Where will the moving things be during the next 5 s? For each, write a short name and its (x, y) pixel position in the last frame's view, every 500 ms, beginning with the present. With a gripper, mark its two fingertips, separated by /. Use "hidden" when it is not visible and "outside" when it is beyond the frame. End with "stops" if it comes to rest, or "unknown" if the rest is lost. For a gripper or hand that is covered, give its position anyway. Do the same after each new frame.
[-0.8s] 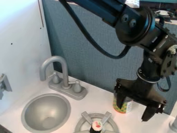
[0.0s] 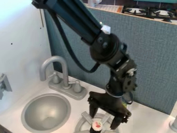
toy sushi roll: (96, 128) (96, 128) (96, 128) (96, 128) (95, 128) (85, 128) (65, 132) (55, 132) (52, 132) (53, 132) (54, 132)
black robot gripper: (92, 118)/(112, 129) (90, 121)/(110, 130) (88, 125)/(107, 132) (86, 128)/(103, 132) (90, 131)/(99, 132) (84, 130)/(93, 132) outside outside outside outside (65, 115)/(89, 117)

